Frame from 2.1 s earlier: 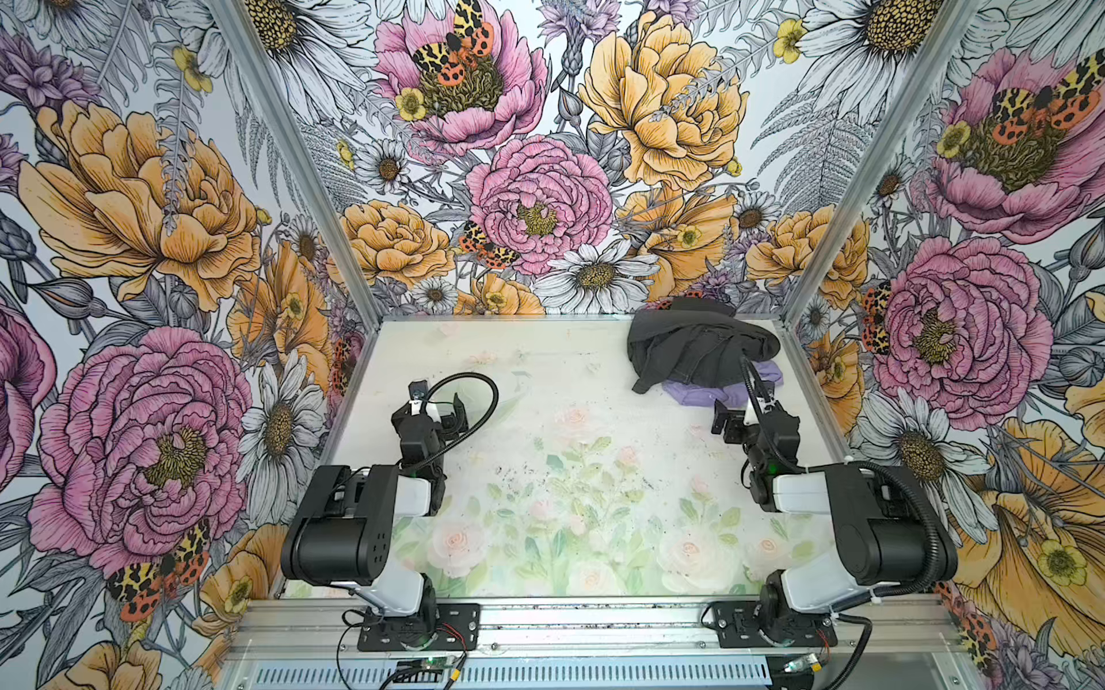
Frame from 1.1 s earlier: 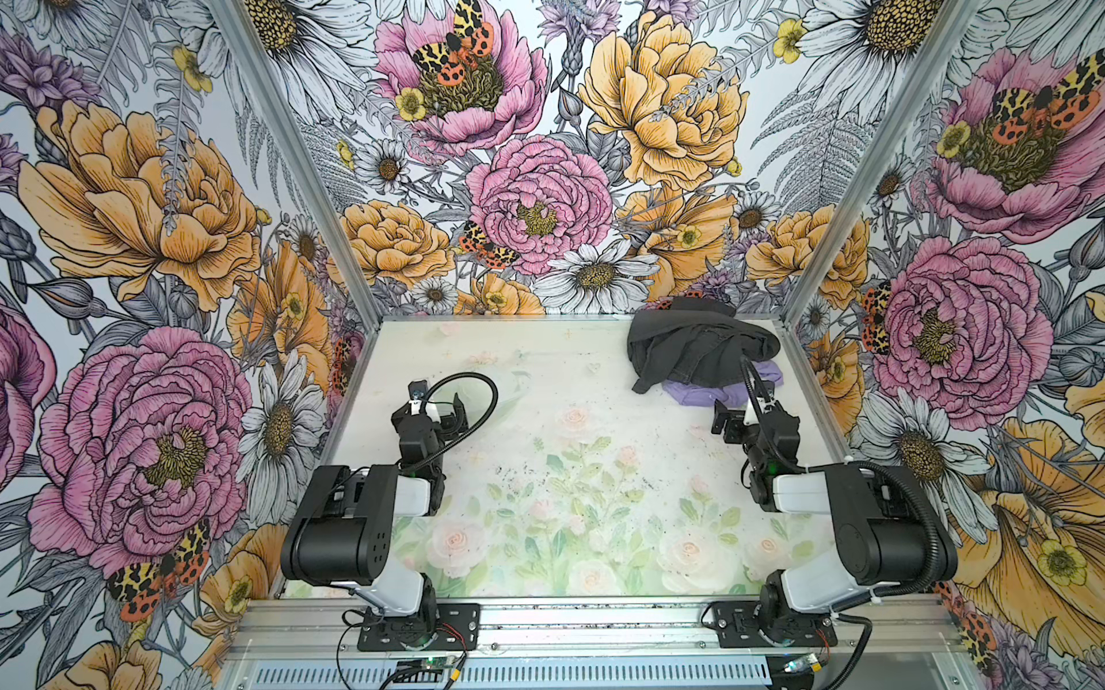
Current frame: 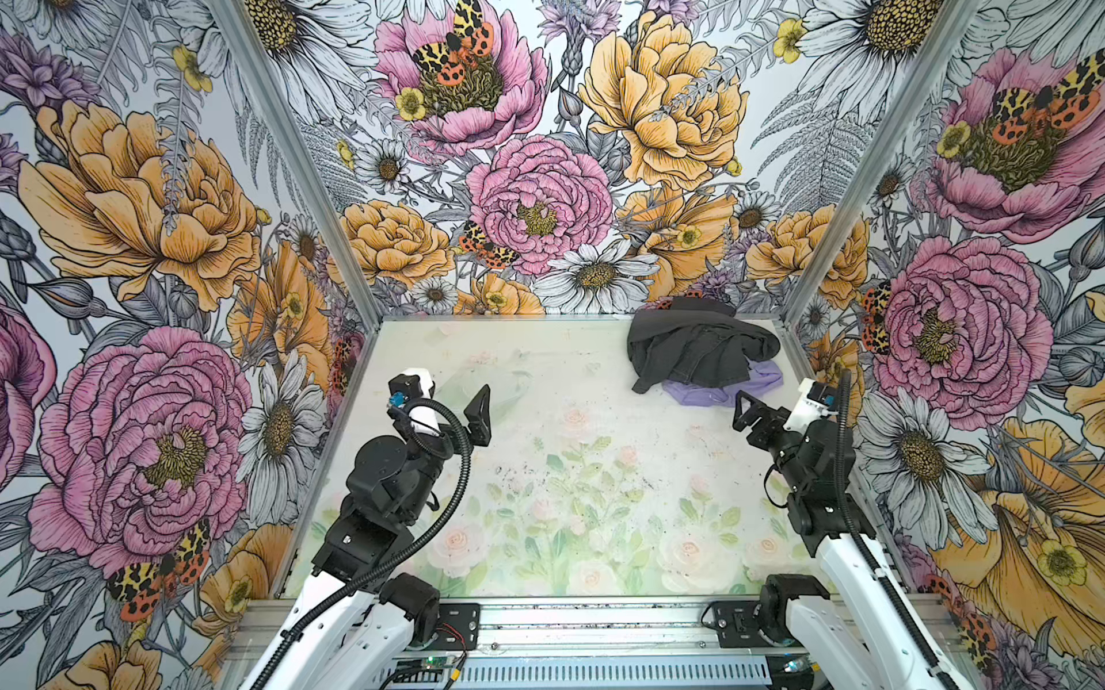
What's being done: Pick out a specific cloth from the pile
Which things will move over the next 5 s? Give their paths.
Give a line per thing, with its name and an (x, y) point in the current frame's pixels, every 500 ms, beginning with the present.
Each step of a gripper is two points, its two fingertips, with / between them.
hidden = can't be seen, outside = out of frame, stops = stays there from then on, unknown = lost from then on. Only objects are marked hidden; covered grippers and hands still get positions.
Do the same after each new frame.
left gripper: (420, 376)/(487, 385) (451, 408)/(505, 427) (456, 410)/(507, 433) (454, 411)/(505, 432) stops
right gripper: (739, 390)/(798, 393) (729, 405)/(772, 414) (742, 395)/(773, 398) (739, 396)/(768, 398) (732, 392)/(759, 391) (728, 391)/(756, 387) (725, 391)/(752, 384) (725, 397)/(748, 383) (732, 383)/(743, 374) (738, 370)/(746, 364) (744, 361)/(751, 355)

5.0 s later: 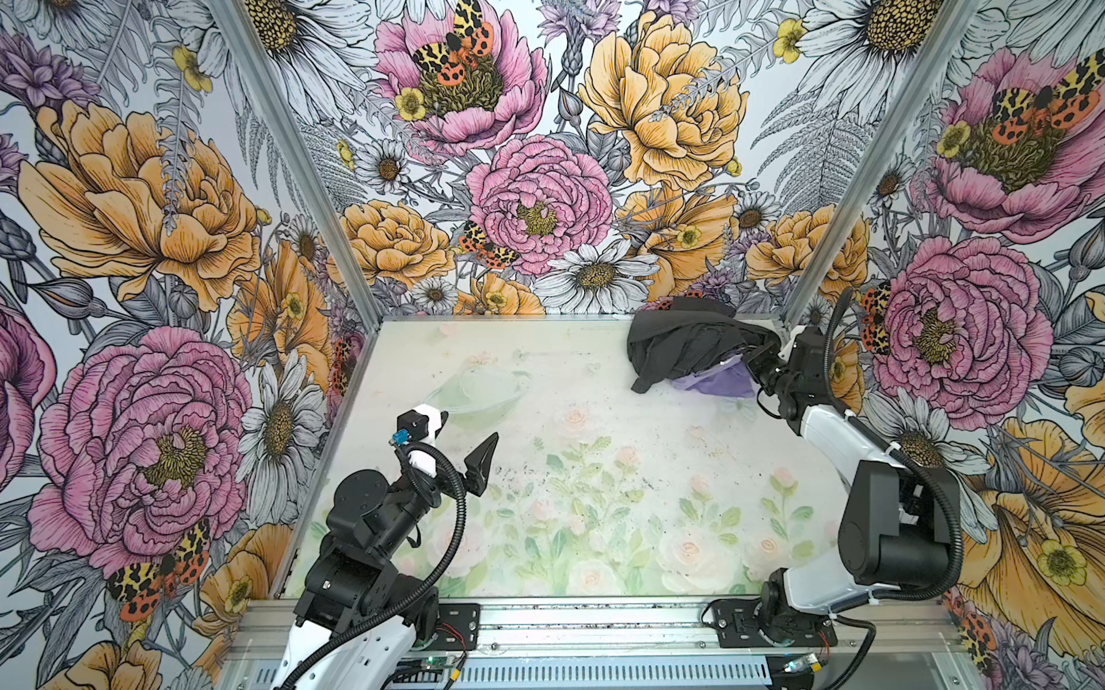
purple cloth: (718, 369) (722, 365) (726, 361) (733, 364) (747, 361) (769, 368) (756, 370) (736, 372) (703, 374) (663, 375) (609, 371)
right gripper: (744, 361)/(751, 355) (751, 346)/(757, 340) (757, 331)/(762, 326) (766, 320)/(771, 314) (783, 301)/(788, 296) (798, 284)/(803, 279) (778, 277)/(783, 272) (756, 256)/(761, 251) (708, 249)/(713, 244) (650, 242)/(655, 237) (585, 231)/(591, 225)

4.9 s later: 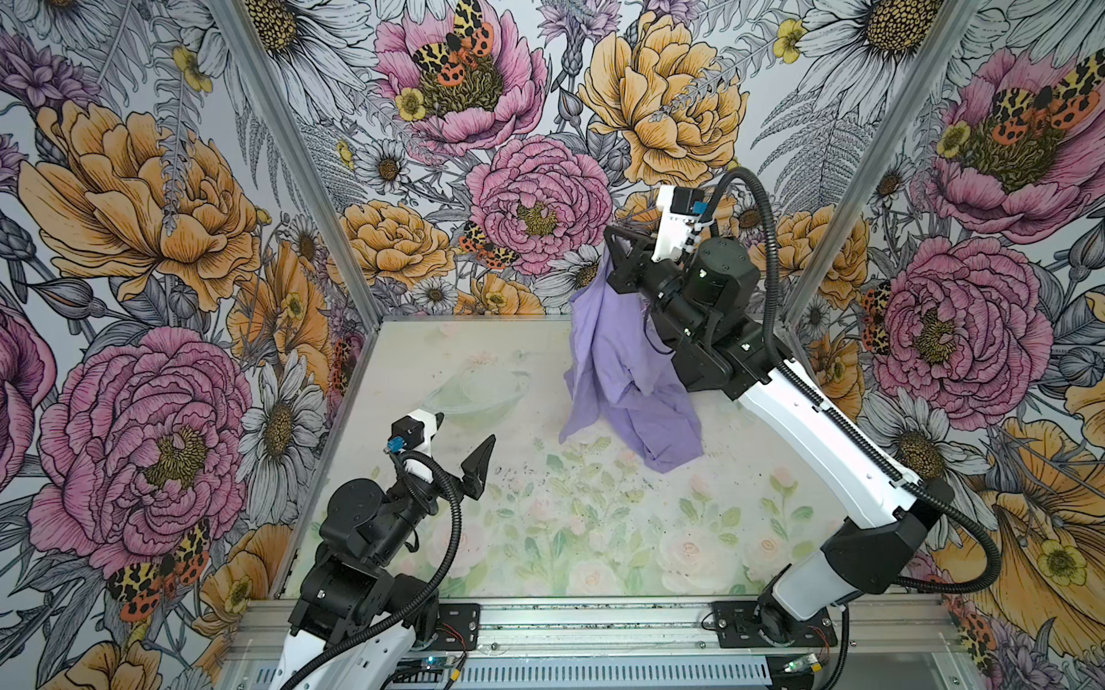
purple cloth: (627, 373) (561, 367) (520, 359) (520, 381) (527, 395) (525, 397) (521, 397) (483, 388) (457, 384) stops
right gripper: (604, 233)/(610, 228) (533, 224)/(539, 219) (480, 221)/(485, 216) (483, 293)/(489, 288) (542, 357)/(551, 354) (552, 395)/(561, 385) (549, 405)/(558, 393) (512, 398)/(520, 388) (485, 398)/(493, 386) (476, 387)/(488, 373) (496, 362)/(518, 349)

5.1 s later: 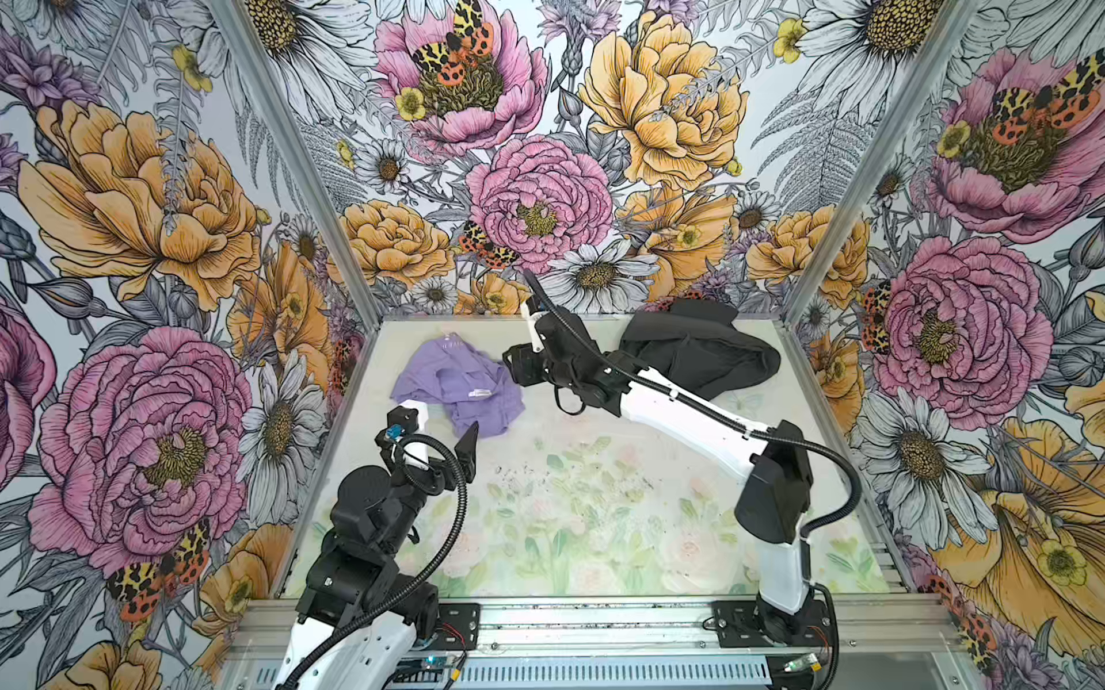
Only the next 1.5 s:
left gripper: (420, 407)/(475, 421) (394, 412)/(454, 404) (392, 424)/(445, 414) (400, 413)/(452, 404)
right gripper: (502, 355)/(528, 343) (639, 361)/(677, 369) (732, 404)/(780, 407) (724, 405)/(775, 408)

